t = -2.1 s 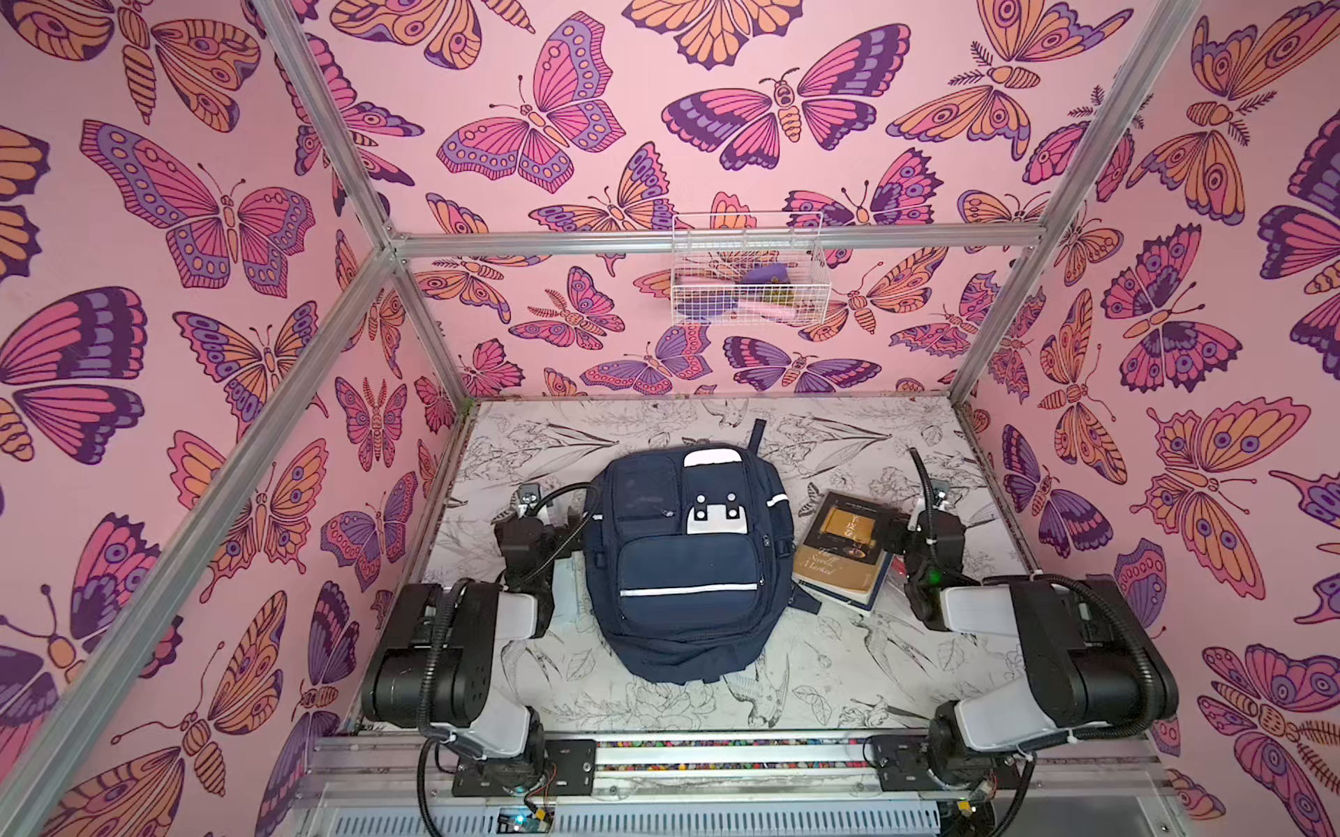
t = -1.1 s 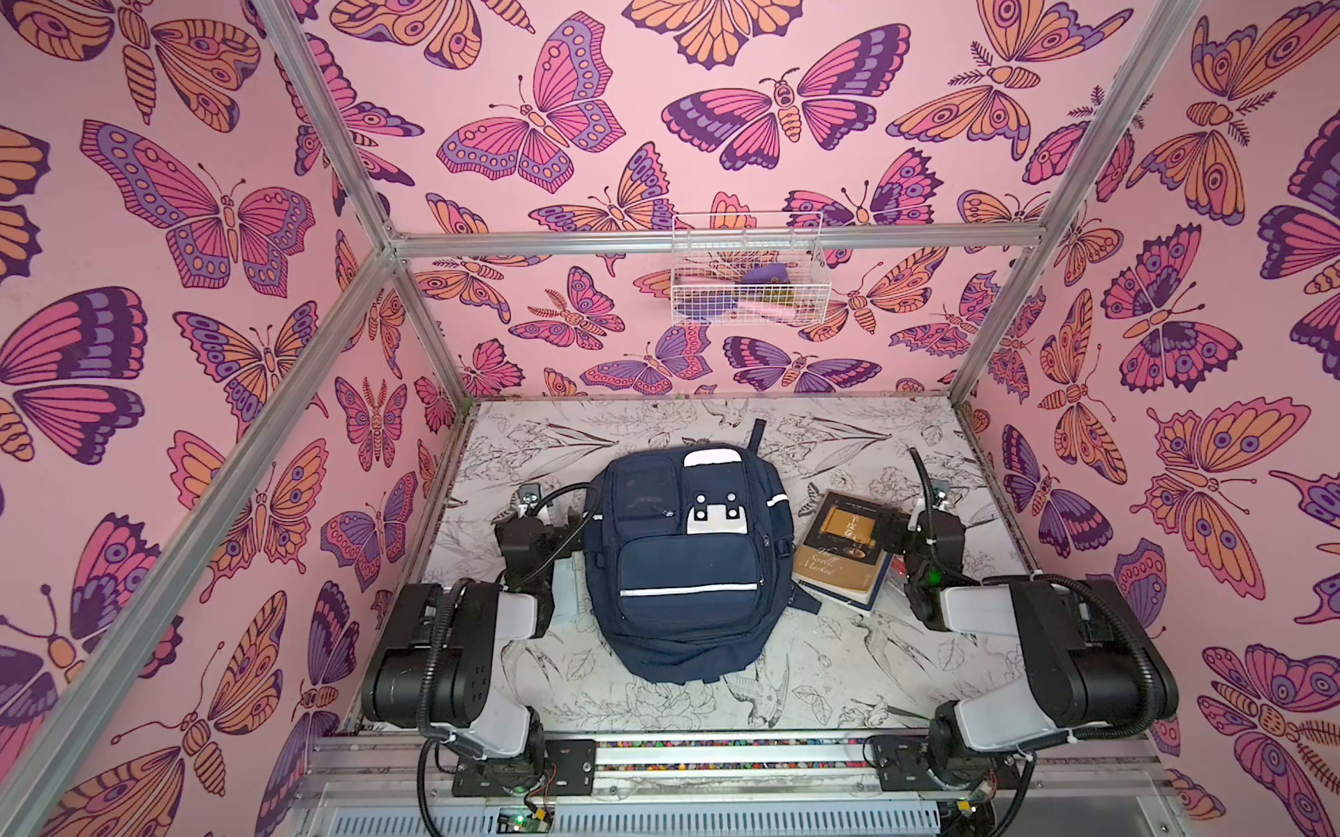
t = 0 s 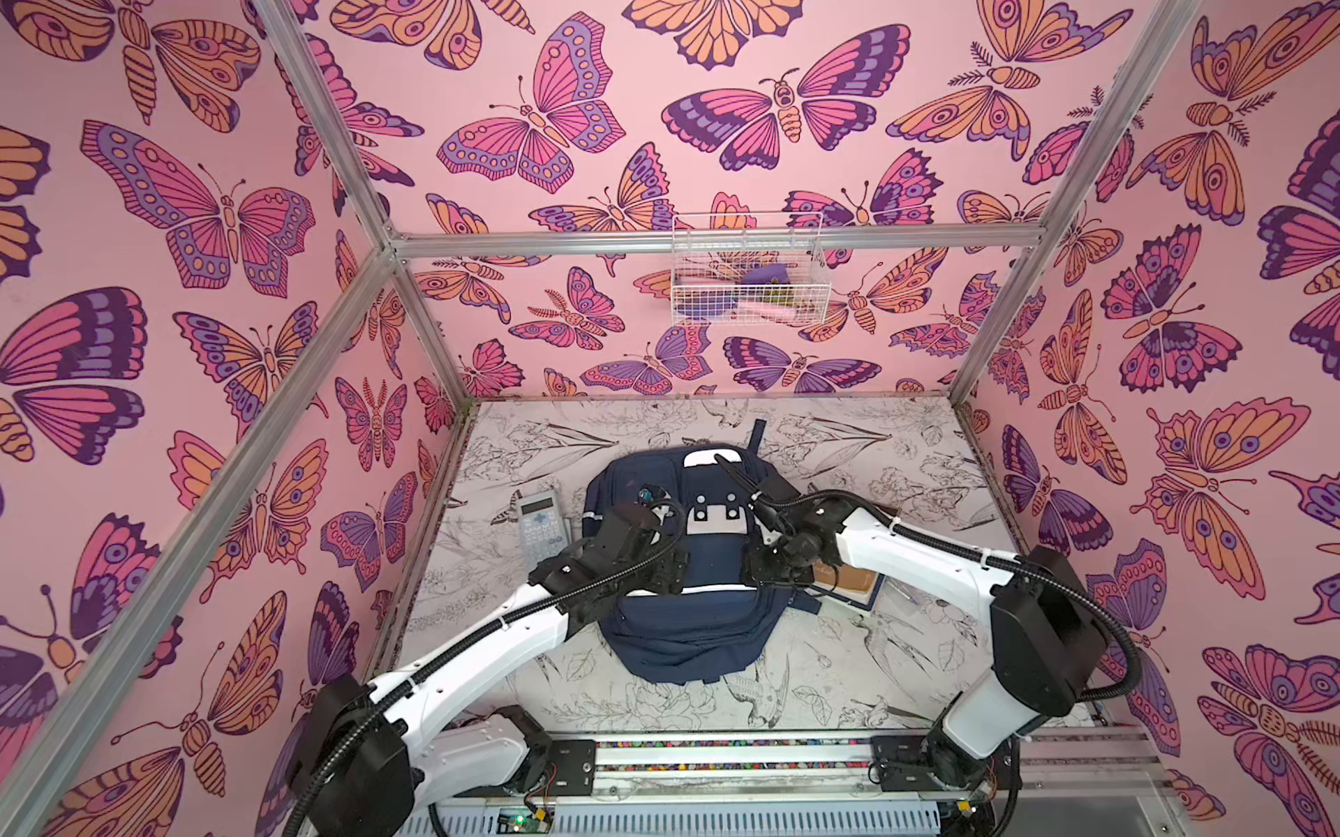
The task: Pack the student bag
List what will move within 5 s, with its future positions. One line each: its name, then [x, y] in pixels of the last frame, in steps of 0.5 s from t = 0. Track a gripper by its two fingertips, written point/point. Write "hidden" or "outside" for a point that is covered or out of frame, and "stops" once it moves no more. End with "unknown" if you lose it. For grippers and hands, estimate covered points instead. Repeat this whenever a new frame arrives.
navy blue backpack: [689, 559] [689, 559] [685, 555] [683, 548] [685, 534] [689, 521] stops
robot's left gripper: [645, 545]/[686, 556] [667, 573]/[709, 601] [676, 583]/[709, 615] [694, 586]/[695, 587] [668, 543]/[669, 544] [677, 527]/[677, 528] [672, 525]/[673, 526] [668, 520]/[668, 521] stops
robot's right gripper: [740, 578]/[770, 579] [748, 592]/[753, 593] [744, 573]/[747, 574] [743, 560]/[747, 561] [777, 511]/[807, 518] [776, 538]/[790, 545] [776, 528]/[784, 533] [776, 529]/[780, 532] [778, 527]/[779, 528] [767, 522]/[775, 527] [763, 517]/[768, 521]

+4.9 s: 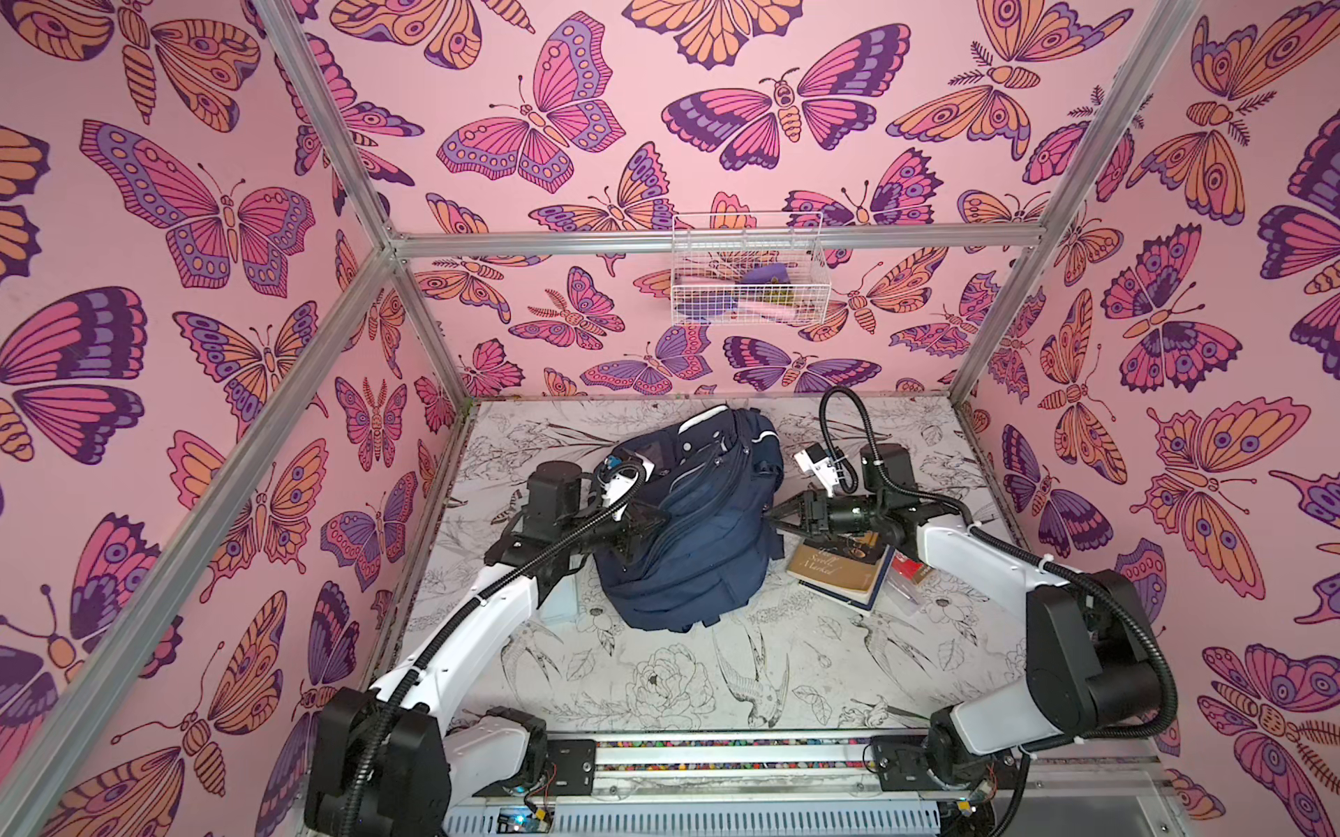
navy blue backpack: [689, 519] [689, 519] [689, 519] [689, 521] [687, 521] [695, 521] [706, 518] [706, 517] [707, 510] stops
robot's left gripper: [669, 514]/[669, 515] [669, 515]/[670, 515] [669, 515]/[670, 515] [669, 513]/[670, 514] [668, 513]/[669, 513] [694, 511]/[695, 511] [688, 500]/[714, 512] [676, 531]/[708, 553] [701, 527]/[702, 528] [720, 501]/[721, 501] [690, 528]/[723, 544]
robot's right gripper: [764, 518]/[770, 522] [763, 519]/[766, 522] [761, 531]/[764, 534] [761, 537]/[761, 537] [772, 541]/[773, 542] [762, 572]/[763, 571] [766, 579]/[767, 579] [766, 575]/[766, 575] [764, 576]/[765, 575] [722, 576]/[723, 576] [738, 588]/[739, 588]

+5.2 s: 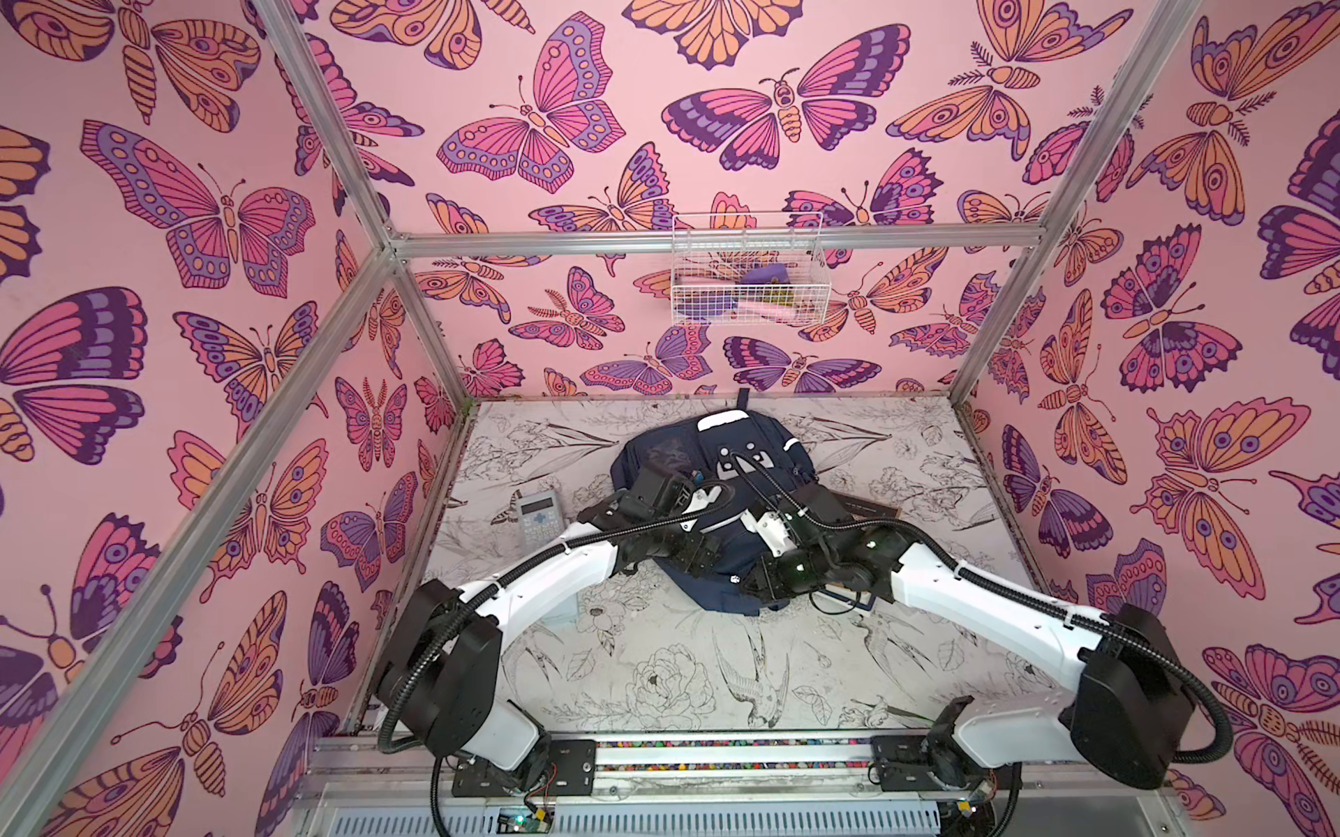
robot's left gripper: [687, 530]/[722, 553] [708, 547]/[713, 551] [735, 508]/[736, 508] [733, 502]/[734, 502] [718, 517]/[718, 517] [703, 516]/[704, 516] [673, 506]/[694, 514] [737, 474]/[766, 478] [808, 533]/[841, 538] [816, 526]/[852, 533] [813, 519]/[854, 528]
robot's right gripper: [739, 588]/[740, 588] [741, 590]/[742, 590] [730, 578]/[730, 578] [699, 566]/[719, 564] [779, 523]/[805, 538] [787, 508]/[794, 517] [763, 524]/[768, 530] [847, 511]/[882, 536] [859, 540]/[888, 564] stops

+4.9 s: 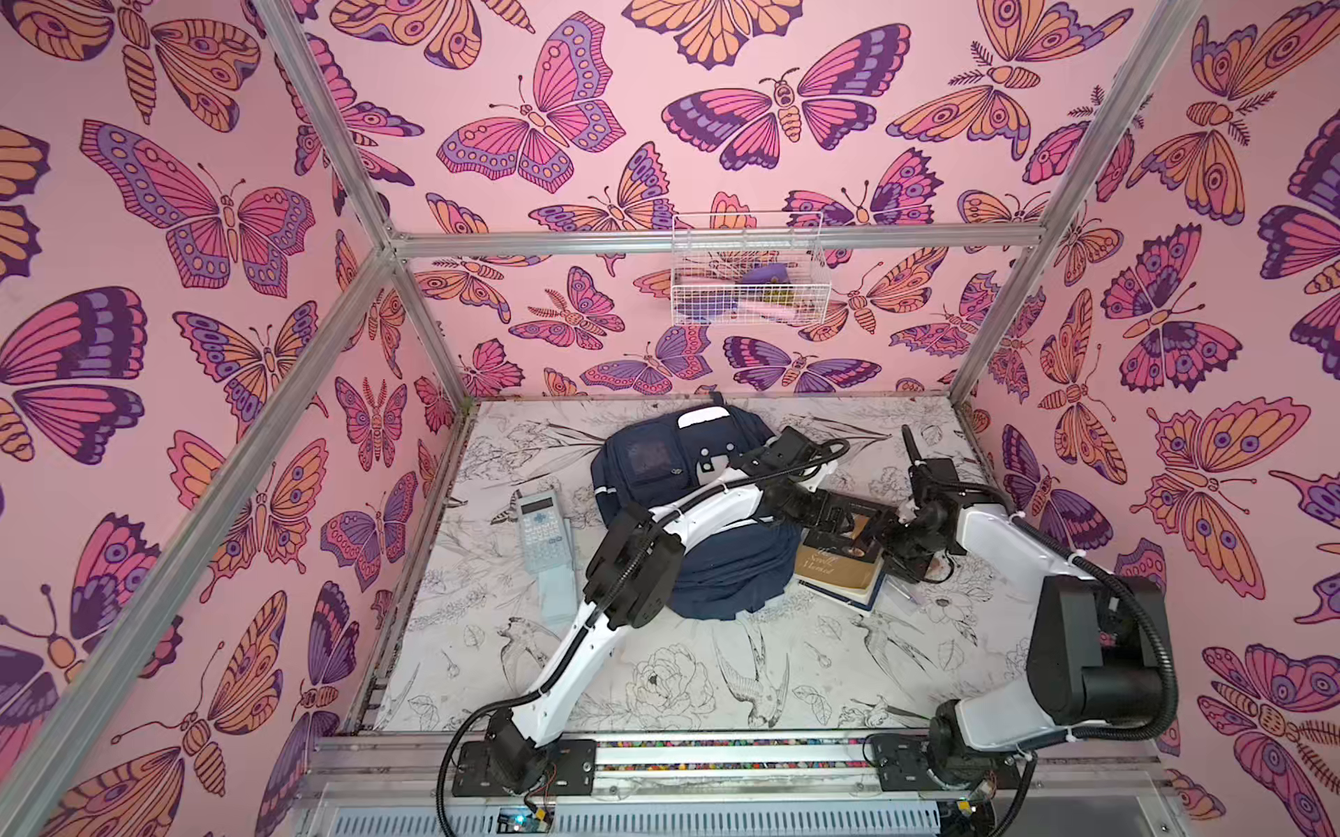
robot's left gripper: [813, 519]/[854, 528] [813, 523]/[853, 532] [816, 530]/[854, 540] [831, 547]/[861, 550] [837, 553]/[863, 553] [809, 536]/[848, 545] [809, 538]/[850, 551] [816, 540]/[847, 548] [828, 543]/[851, 545] stops

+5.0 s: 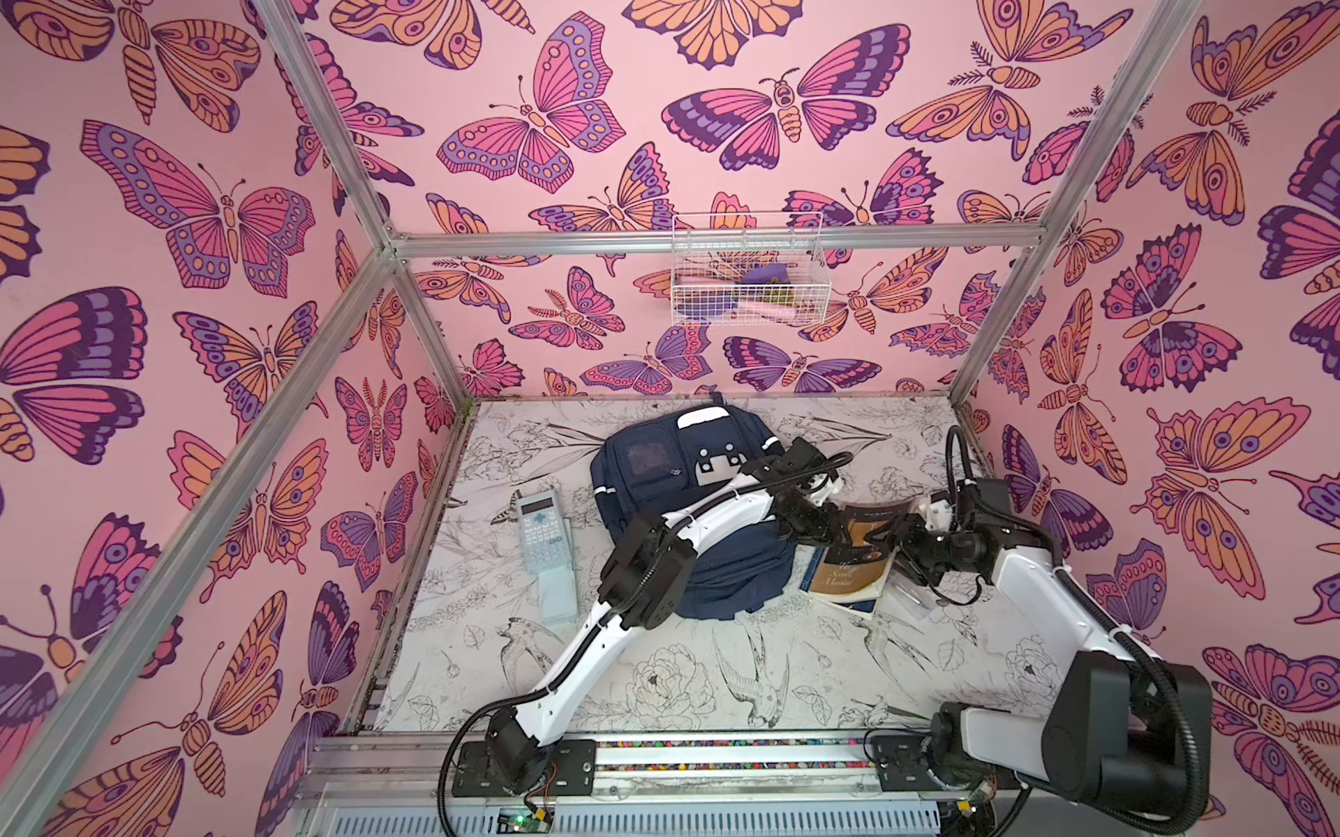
brown and black book: [856, 548] [858, 548] [852, 536] [846, 523] [842, 514] [845, 519] [848, 522] [849, 521] [837, 529] [797, 538] [747, 525]
robot's left gripper: [832, 547]/[855, 549] [832, 547]/[856, 549] [792, 494]/[832, 514] [710, 557]/[737, 583] [725, 542]/[744, 560] [739, 550]/[740, 550] [739, 563]/[749, 572] [740, 564]/[743, 566] [737, 519]/[738, 520] [725, 485]/[726, 486] [734, 483]/[735, 483]
robot's right gripper: [866, 537]/[883, 558] [875, 554]/[879, 559] [886, 527]/[890, 532] [851, 513]/[855, 517] [856, 520]/[860, 524] [858, 525]/[862, 530] [862, 528]/[866, 532] [862, 528]/[866, 532] [862, 527]/[867, 531] [814, 569]/[818, 572] [759, 521]/[762, 525]

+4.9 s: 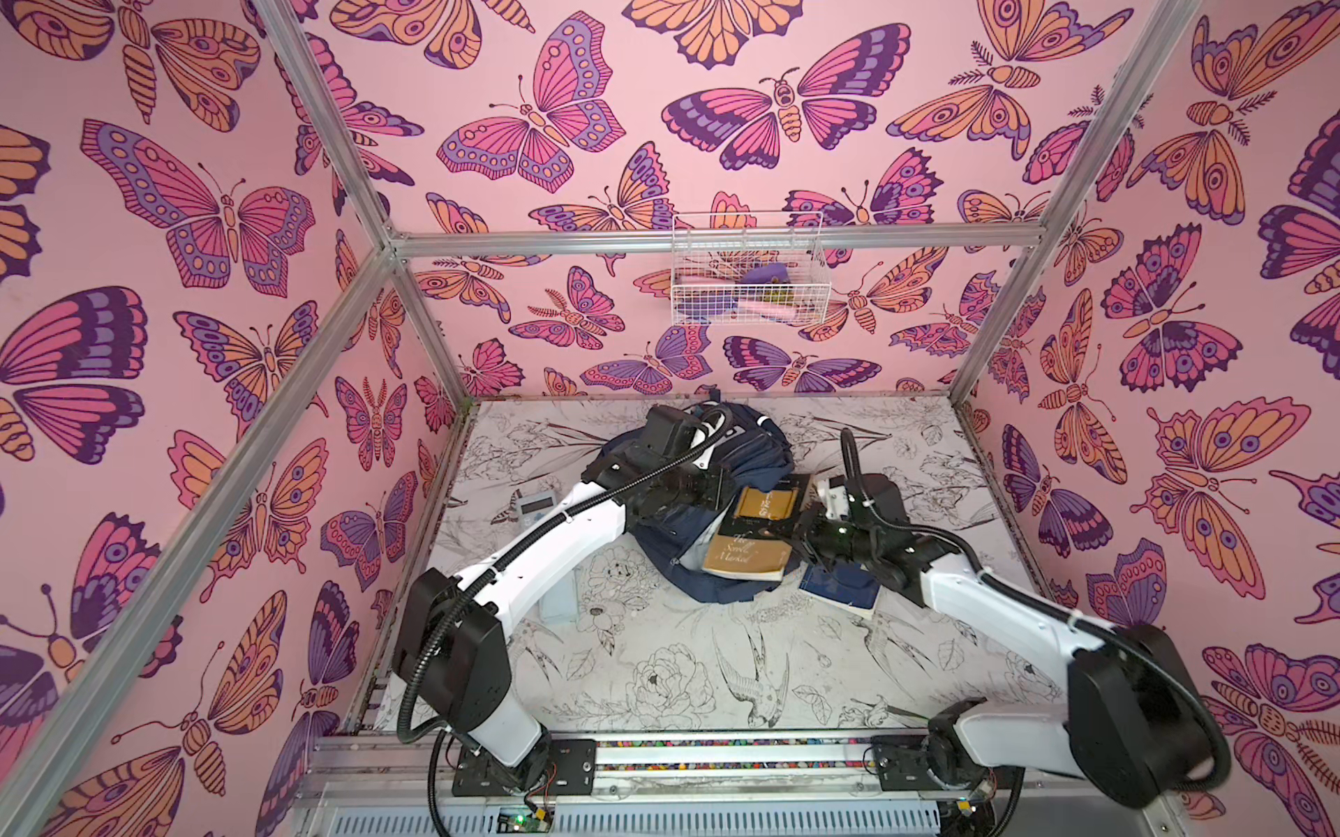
brown and black book: [758, 527] [706, 515] [697, 523] [701, 523] hidden hidden hidden hidden hidden hidden hidden
blue book with yellow label: [848, 561] [848, 561] [848, 561] [848, 561] [848, 561] [849, 561] [849, 559] [847, 534] [841, 456] [783, 437] [782, 441]
robot's left gripper: [732, 485]/[733, 485] [733, 479]/[734, 480] [730, 494]/[731, 494] [724, 508]/[725, 508] [734, 518]/[735, 519] [732, 517]/[733, 517] [732, 515]/[733, 515] [717, 498]/[748, 497] [748, 460]/[770, 456] [761, 459]/[771, 454] [763, 467]/[764, 466]
robot's right gripper: [773, 531]/[776, 535] [723, 492]/[728, 499] [744, 496]/[773, 517] [874, 523]/[913, 550] [861, 582]/[888, 610] [862, 579]/[882, 601] [863, 576]/[871, 586] [869, 562]/[871, 564] [863, 470]/[865, 472] [810, 455]/[810, 457] [813, 441]/[817, 461]

